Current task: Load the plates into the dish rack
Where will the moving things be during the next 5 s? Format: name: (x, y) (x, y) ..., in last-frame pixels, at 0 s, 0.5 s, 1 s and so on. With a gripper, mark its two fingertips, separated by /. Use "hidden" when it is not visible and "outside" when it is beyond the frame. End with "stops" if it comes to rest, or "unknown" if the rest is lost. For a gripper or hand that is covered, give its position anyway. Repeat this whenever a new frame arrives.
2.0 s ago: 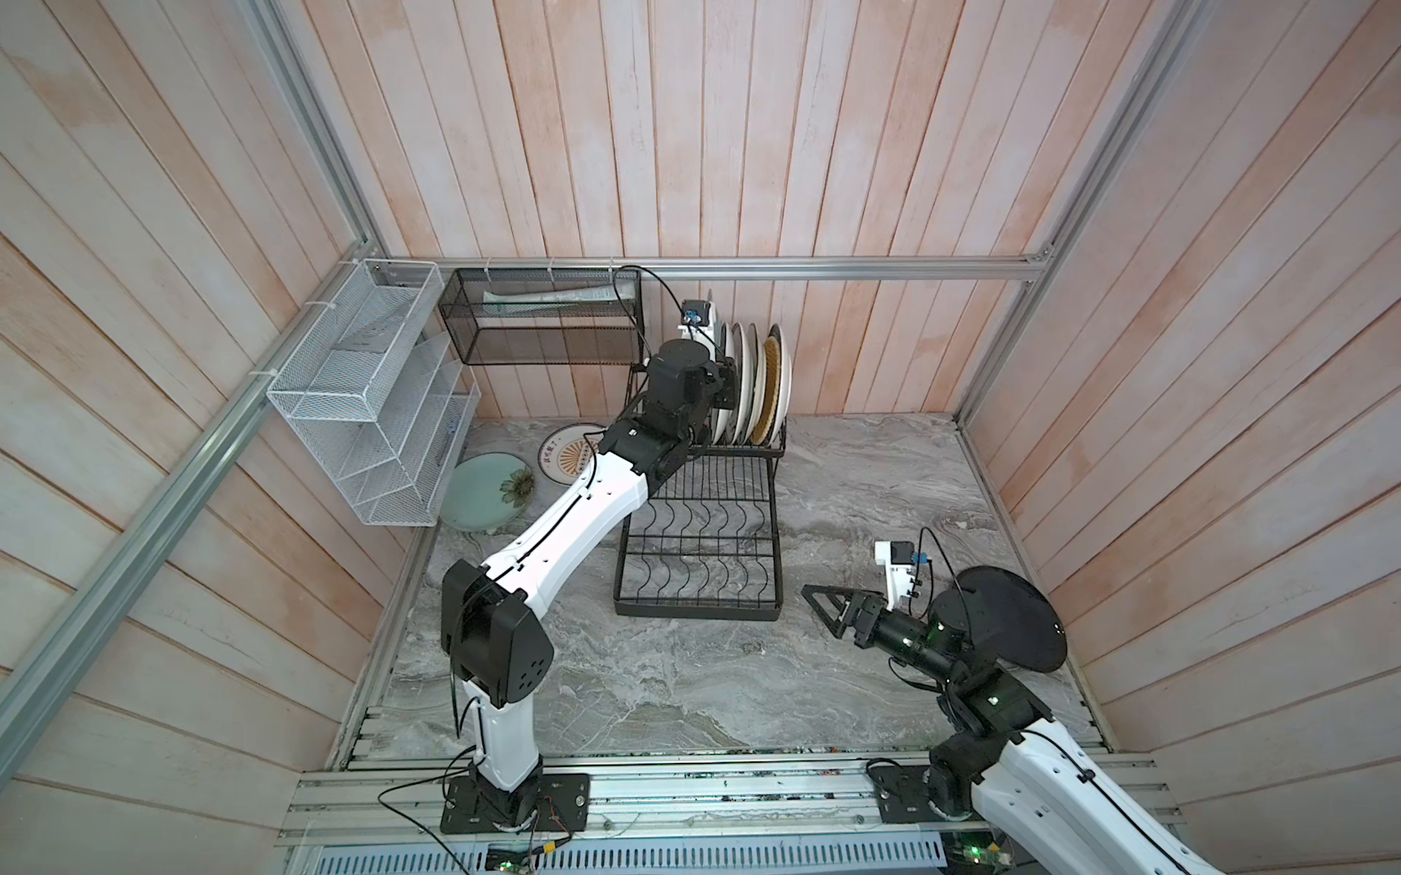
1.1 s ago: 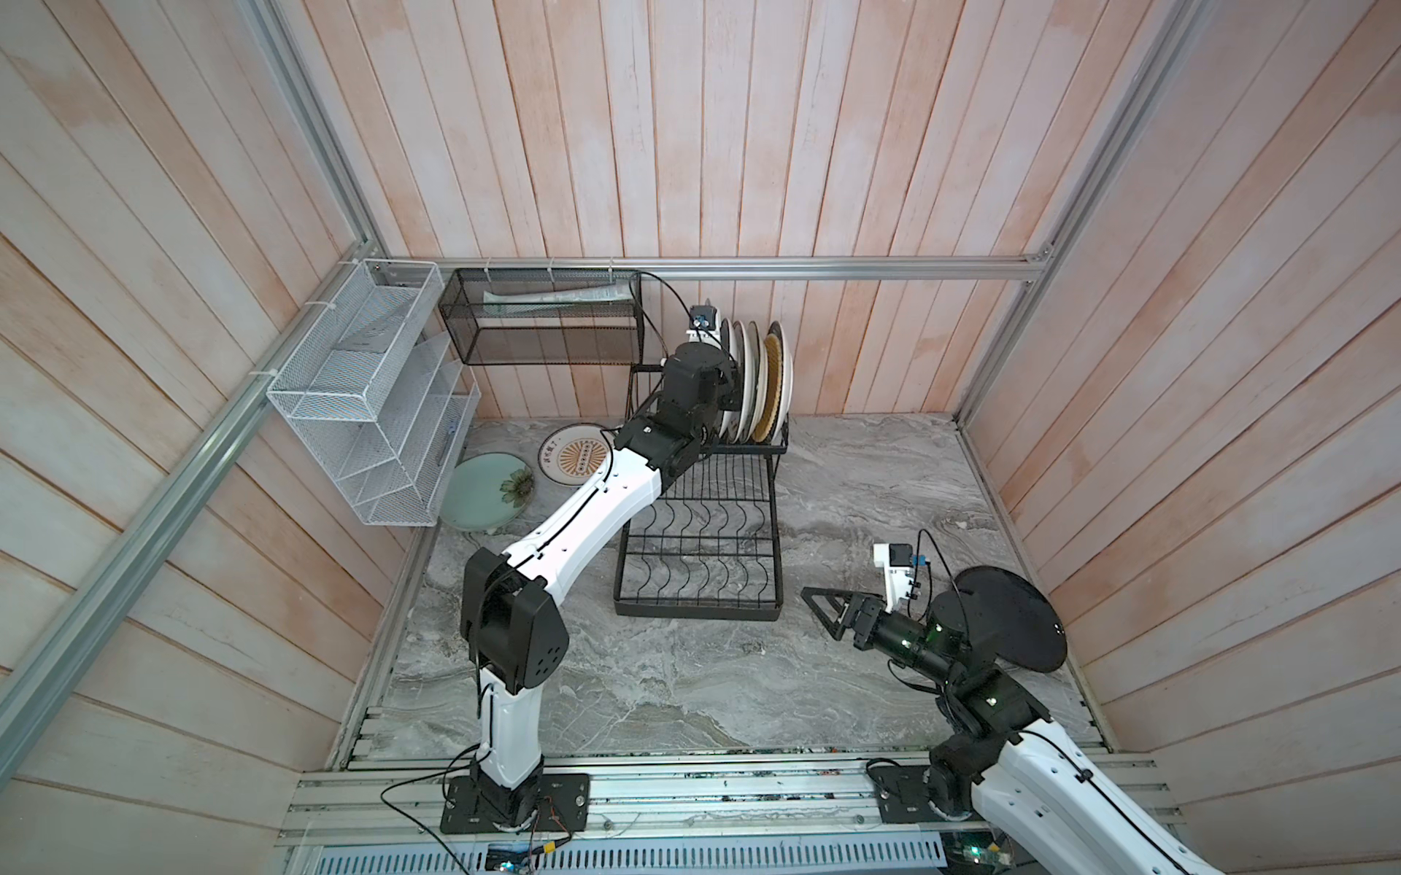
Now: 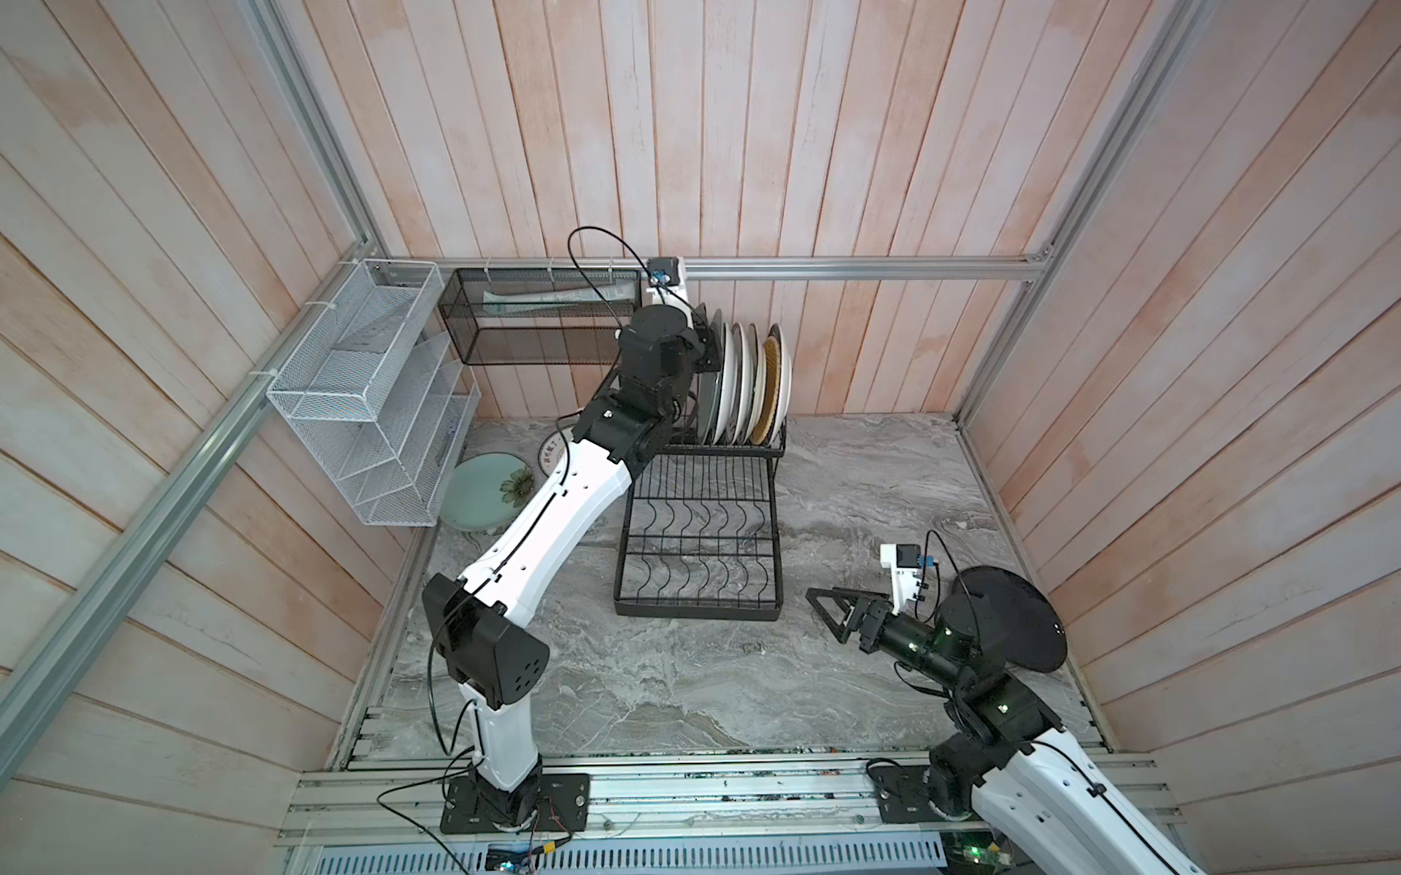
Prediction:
black plate with beige underside: (1000, 621) (1000, 621) (1000, 621) (1000, 621) (999, 619) (992, 609) (981, 605) (970, 593) (875, 569) (849, 564) (840, 563)
robot's left gripper: (686, 308)/(703, 307) (634, 361)/(695, 363) (634, 559)/(673, 586) (619, 590)/(660, 615) (621, 591)/(663, 614) (621, 591)/(663, 614) (621, 592)/(663, 614) (621, 591)/(663, 614) (619, 590)/(662, 612) (614, 588)/(658, 607) (603, 583)/(649, 578)
robot's right gripper: (811, 594)/(831, 592) (826, 565)/(856, 565) (849, 545)/(893, 555) (965, 552)/(1000, 595) (960, 571)/(986, 615) (943, 551)/(964, 592) (926, 546)/(943, 586) (915, 535)/(931, 573) (825, 543)/(843, 575) (836, 543)/(860, 573) (861, 531)/(887, 550)

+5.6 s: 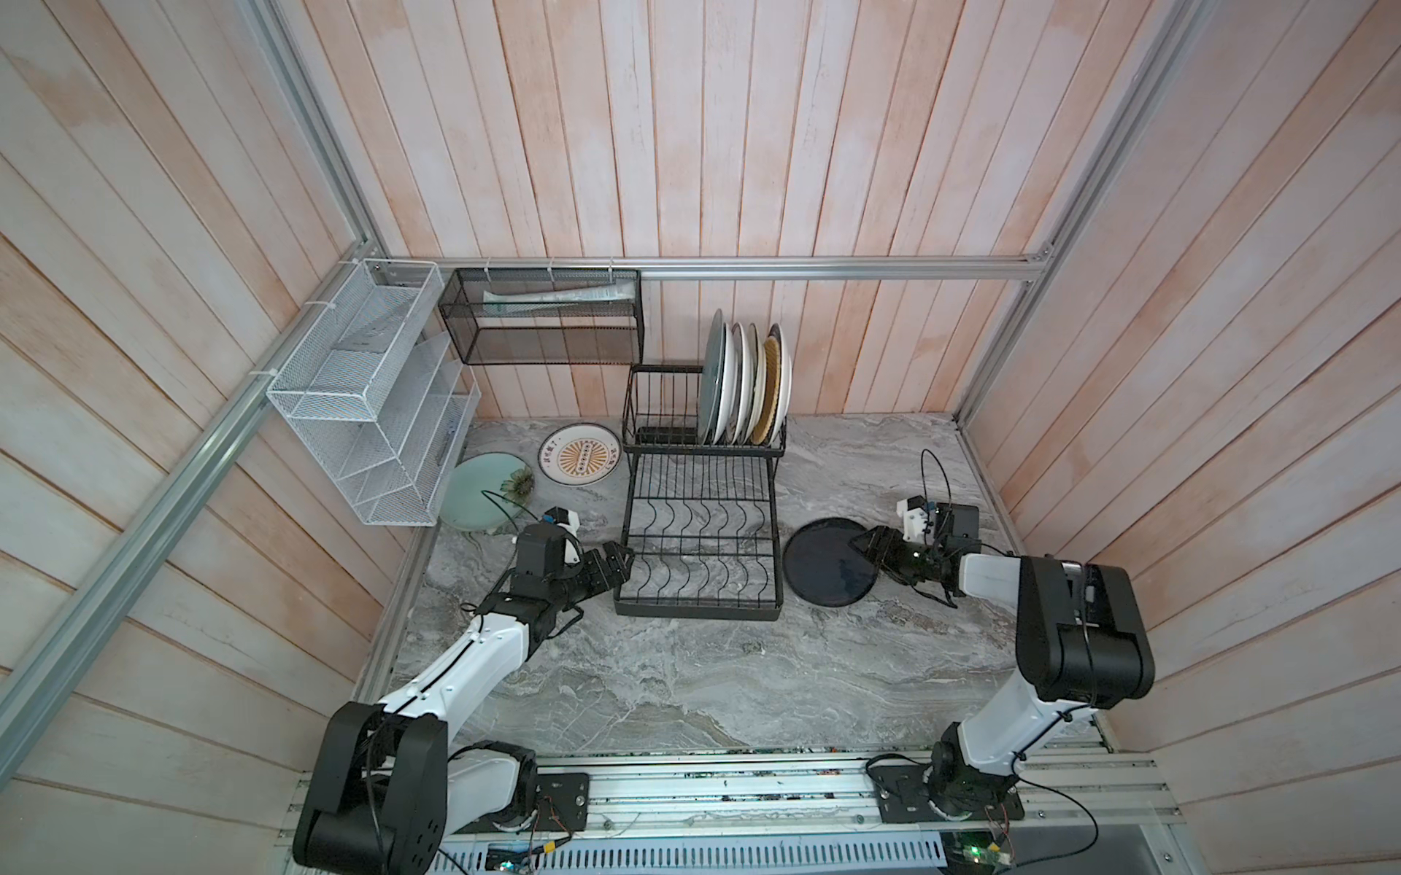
black plate with beige underside: (830, 562) (819, 564) (821, 572) (827, 581) (836, 592) (824, 597) (812, 596) (816, 601) (827, 614) (820, 617) (817, 620)
robot's left gripper: (593, 571)/(633, 554) (602, 560)/(638, 546) (614, 553)/(642, 542) stops
robot's right gripper: (851, 540)/(870, 554) (847, 549)/(859, 559) (849, 569)/(852, 571) (869, 586)/(869, 587) (884, 596)/(885, 597) (865, 599)/(866, 600) (856, 596)/(857, 597) (861, 607)/(862, 608) (874, 621)/(874, 622) (860, 627)/(863, 630) (851, 602)/(867, 619)

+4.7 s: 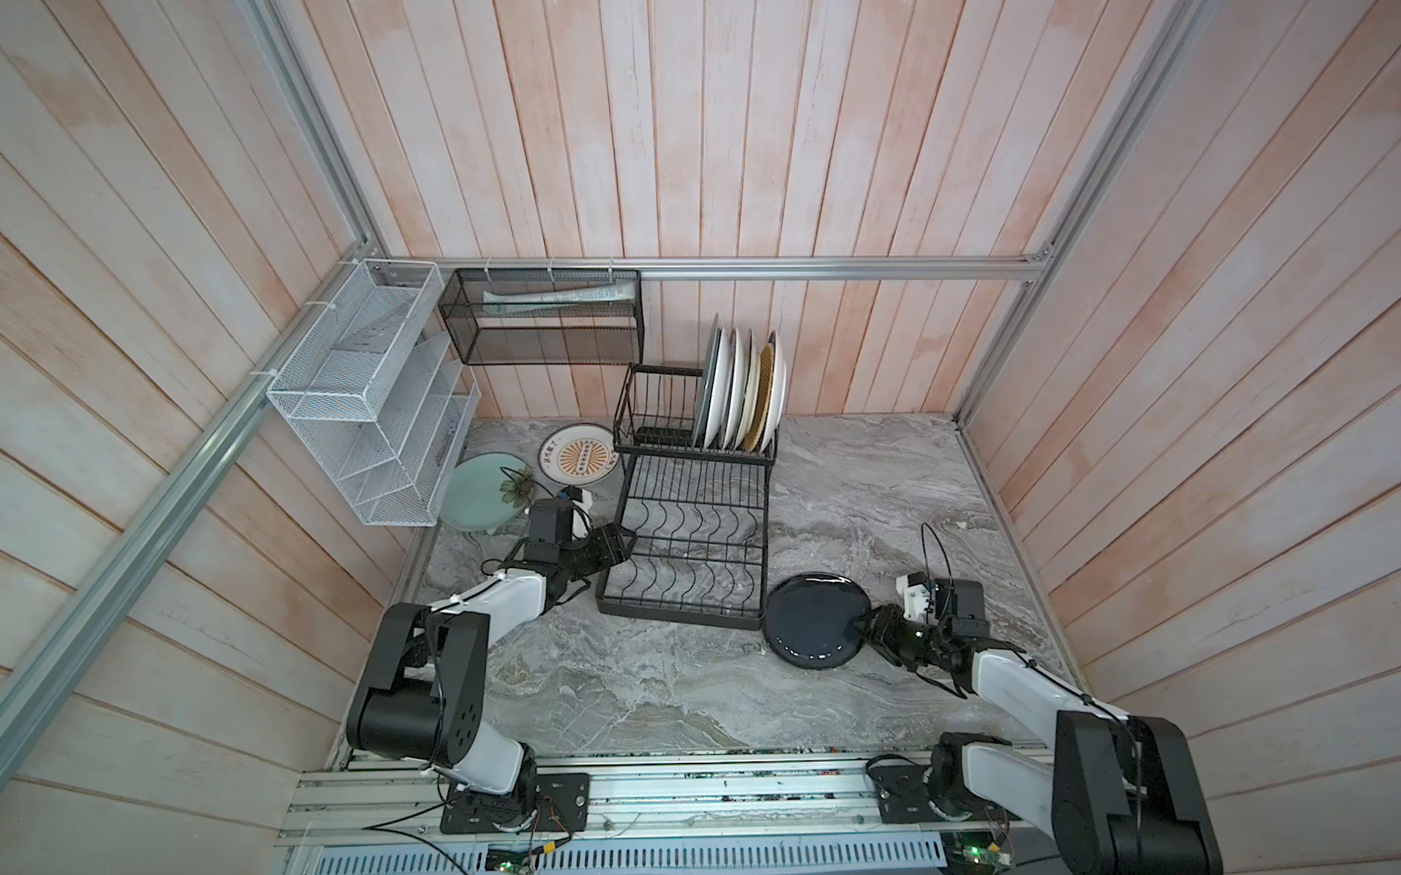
black plate with beige underside: (817, 619) (817, 621) (812, 634) (809, 645) (808, 647) (808, 647) (804, 646) (818, 642) (834, 615) (831, 576) (826, 565)
robot's left gripper: (610, 548)/(637, 536) (611, 547)/(638, 536) (612, 548)/(638, 536) (612, 548)/(638, 536) (610, 549)/(636, 536) (610, 549)/(636, 537) (610, 550)/(636, 537) (604, 541)/(633, 527) (615, 508)/(656, 512) (762, 593)/(791, 660) (801, 595)/(816, 647)
robot's right gripper: (851, 619)/(861, 629) (848, 594)/(863, 610) (837, 595)/(850, 608) (849, 606)/(866, 628) (840, 629)/(857, 654) (831, 630)/(846, 658) (830, 650)/(836, 661) (836, 644)/(838, 647) (865, 621)/(867, 624) (861, 570)/(863, 573) (856, 568)/(858, 572)

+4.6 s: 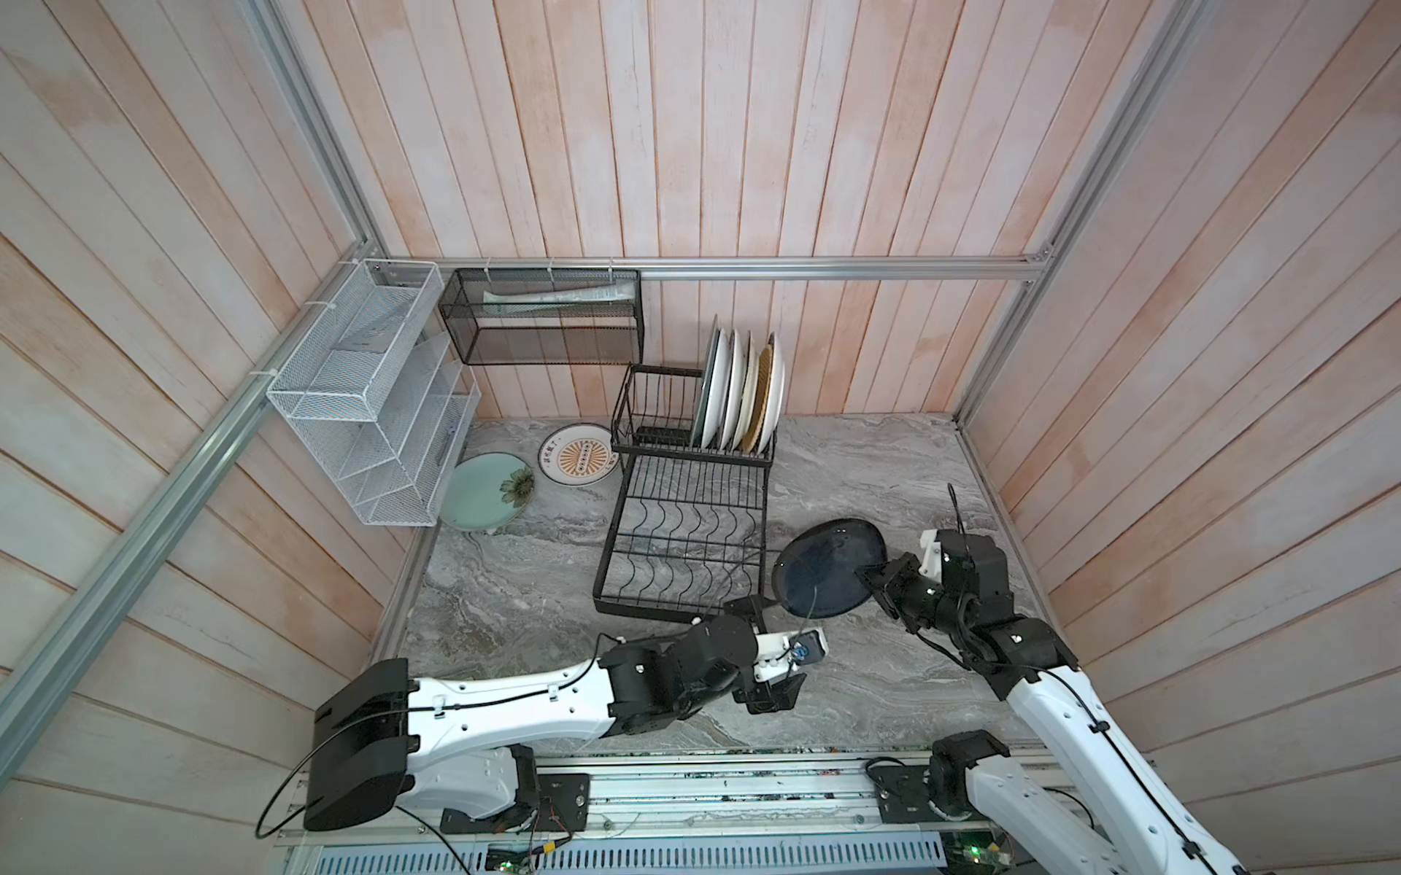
black plate with beige underside: (830, 569) (825, 564) (822, 579) (800, 587) (782, 613) (734, 507) (663, 376) (674, 371) (665, 369) (671, 376) (683, 386)
robot's left gripper: (779, 603)/(801, 672) (804, 594)/(816, 636) (806, 596)/(809, 605) (796, 608)/(797, 615) (761, 637)/(764, 644) (708, 574)/(714, 582) (640, 378)/(648, 380) (671, 388)/(677, 390) (663, 383)/(670, 384) (645, 365)/(651, 365) (693, 402)/(699, 403)
robot's right gripper: (859, 569)/(861, 573) (855, 567)/(857, 571) (851, 572)/(853, 576) (838, 552)/(850, 581) (855, 478)/(881, 504) (823, 522)/(854, 541) (769, 555)/(806, 564) (753, 562)/(789, 569) (750, 563)/(769, 566) (776, 556)/(777, 556) (781, 562)/(793, 564)

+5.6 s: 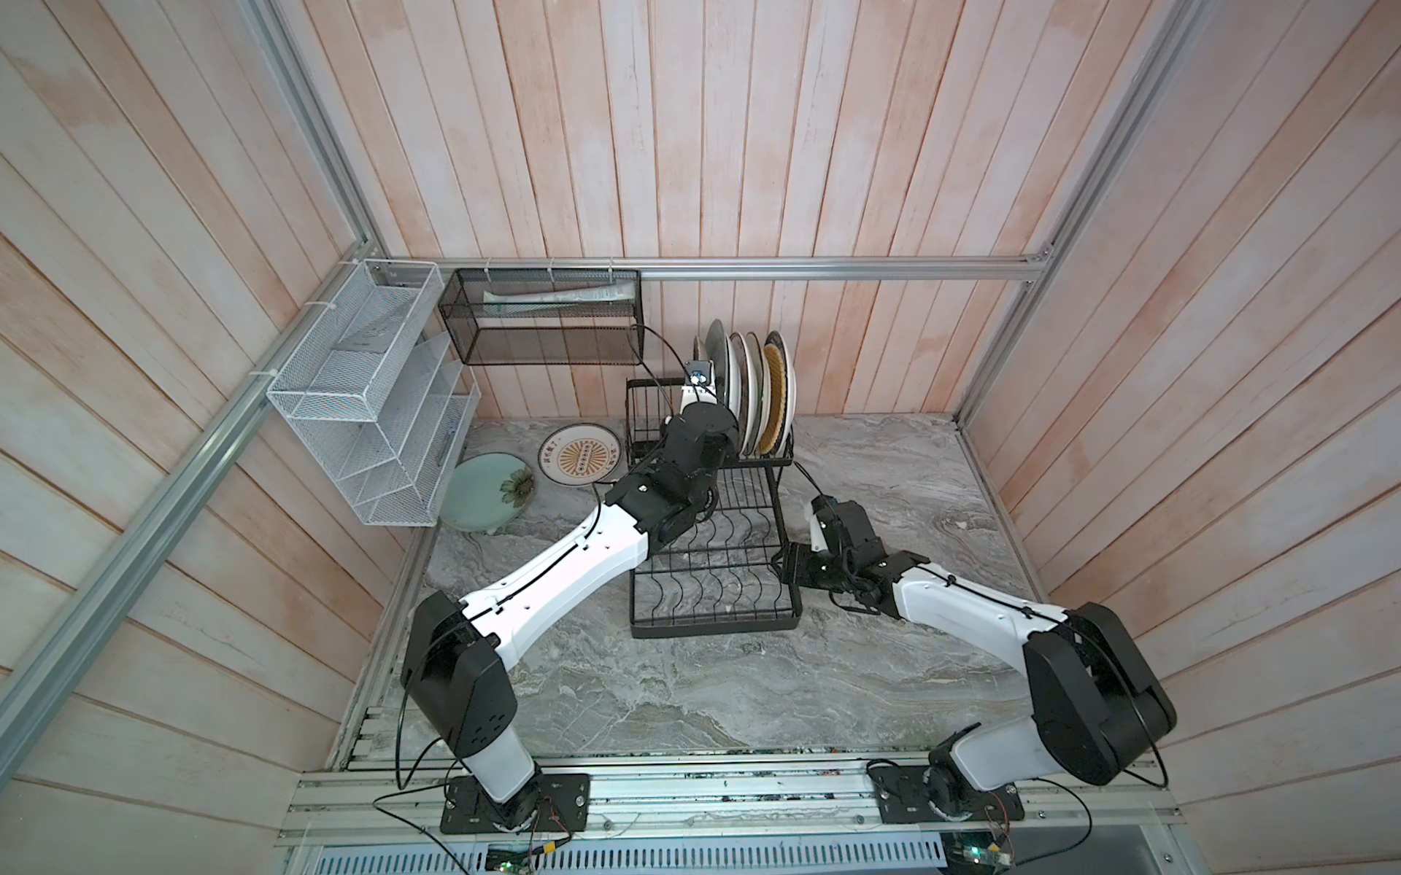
robot's left gripper: (704, 405)/(711, 405) (703, 407)/(710, 407) (702, 408)/(709, 408) (695, 416)/(702, 415) (695, 420)/(702, 419) (693, 410)/(713, 409) (663, 372)/(725, 374) (567, 488)/(626, 482) (544, 572)/(565, 536) (563, 499)/(570, 475) (575, 486)/(580, 466)
robot's right gripper: (773, 559)/(800, 563) (773, 556)/(813, 562) (773, 557)/(812, 562) (774, 555)/(812, 561) (777, 555)/(815, 561) (780, 552)/(818, 558) (797, 534)/(835, 540) (812, 516)/(849, 517) (802, 520)/(835, 518) (798, 522)/(827, 523) (798, 533)/(824, 531)

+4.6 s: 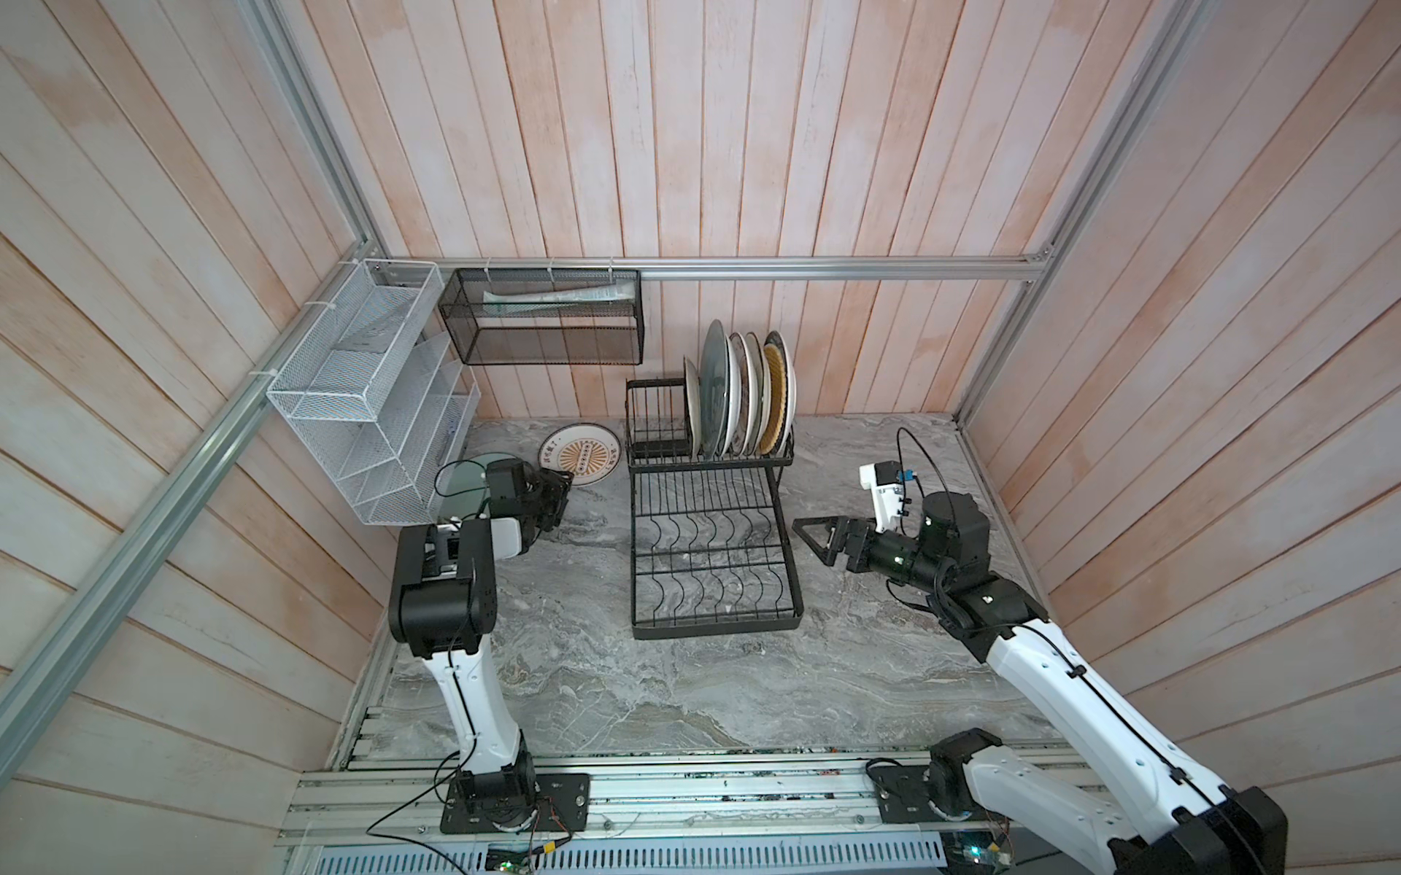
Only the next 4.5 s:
white plate with orange sunburst: (578, 453) (580, 451) (582, 445) (574, 446) (570, 471) (590, 518) (668, 553) (736, 570) (745, 563) (775, 530)
robot's left gripper: (566, 497)/(572, 473) (575, 484)/(579, 464) (575, 473)/(575, 472) (569, 487)/(569, 485) (544, 495)/(544, 493) (560, 556)/(560, 554) (657, 602)/(658, 601) (694, 578)/(694, 577) (695, 579)/(699, 576) (610, 555)/(651, 540)
robot's right gripper: (797, 526)/(826, 525) (798, 534)/(823, 533) (804, 532)/(830, 532) (806, 531)/(832, 532) (802, 528)/(828, 531) (793, 521)/(818, 525) (768, 533)/(790, 536) (769, 551)/(784, 553) (775, 563)/(775, 564) (811, 532)/(811, 533)

